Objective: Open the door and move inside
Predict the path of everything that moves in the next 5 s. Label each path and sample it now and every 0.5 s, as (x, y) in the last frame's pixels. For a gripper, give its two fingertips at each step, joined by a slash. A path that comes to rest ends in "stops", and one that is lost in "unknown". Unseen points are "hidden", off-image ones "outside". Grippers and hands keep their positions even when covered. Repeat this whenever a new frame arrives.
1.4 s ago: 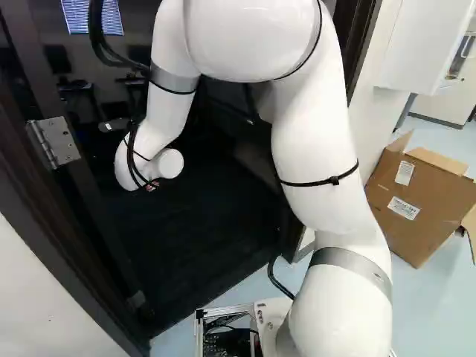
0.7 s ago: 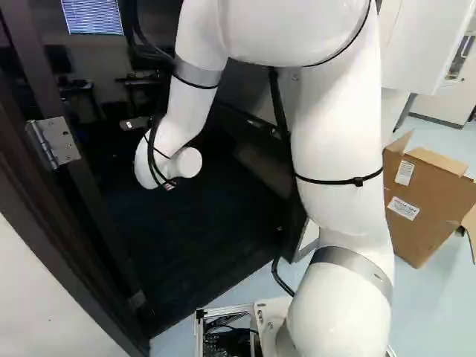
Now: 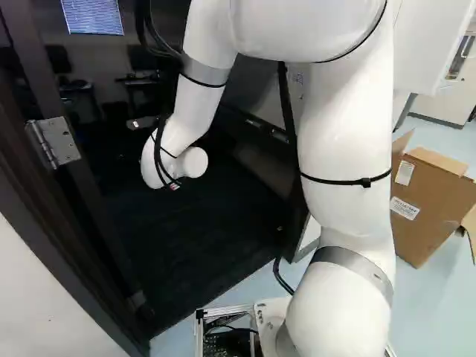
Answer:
robot's right gripper: (121, 156)/(155, 146) (123, 155)/(157, 146) (139, 152)/(172, 143) (168, 148)/(198, 142) (204, 149)/(234, 145) (229, 155)/(260, 152) (243, 160)/(274, 158) (246, 162)/(278, 160) stops

